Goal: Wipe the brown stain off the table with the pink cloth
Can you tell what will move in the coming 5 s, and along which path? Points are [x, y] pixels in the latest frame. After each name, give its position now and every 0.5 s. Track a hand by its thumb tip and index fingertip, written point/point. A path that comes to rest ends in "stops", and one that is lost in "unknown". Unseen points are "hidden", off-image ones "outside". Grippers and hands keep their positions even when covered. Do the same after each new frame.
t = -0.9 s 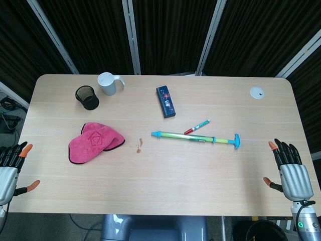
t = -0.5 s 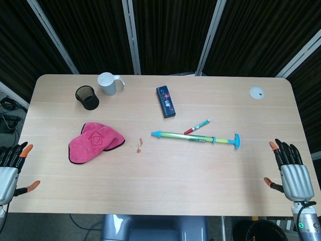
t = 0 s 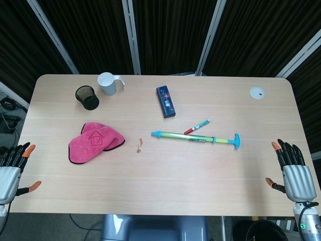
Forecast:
pink cloth: [95, 142] [95, 142] [95, 142] [96, 142] [103, 143] [120, 142] [156, 151] [156, 151] [136, 142] [123, 135] [141, 141]
green and blue water squirter: [197, 138] [197, 138] [197, 138] [197, 138] [197, 138] [197, 138] [197, 138] [197, 138] [197, 138] [197, 138] [209, 140]
left robot hand: [41, 182]/[35, 146] [52, 167]/[52, 132] [70, 152]/[75, 123] [87, 149]/[92, 123] [94, 148]/[99, 132] [112, 149]/[116, 134] [145, 158]/[151, 144] [146, 156]/[152, 144] [128, 148]/[132, 136] [116, 140]/[119, 128] [134, 146]/[138, 135]
right robot hand: [266, 179]/[272, 143] [266, 178]/[273, 142] [268, 178]/[275, 142] [268, 178]/[275, 142] [268, 178]/[275, 142] [267, 178]/[274, 142] [268, 178]/[277, 142] [269, 178]/[278, 142] [269, 178]/[277, 142] [268, 178]/[276, 142] [271, 178]/[280, 142]

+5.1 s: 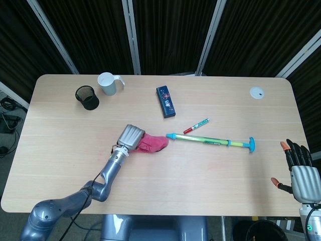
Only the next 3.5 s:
pink cloth: [146, 143] [153, 146] [133, 134] [127, 129] [146, 134] [136, 131] [107, 134] [100, 142]
left robot hand: [138, 148]/[143, 137] [145, 151]/[150, 140] [124, 139]/[128, 128] [119, 134]/[123, 123] [136, 140]/[141, 128] [125, 138]/[130, 124] [90, 141]/[95, 117] [77, 145]/[81, 110]

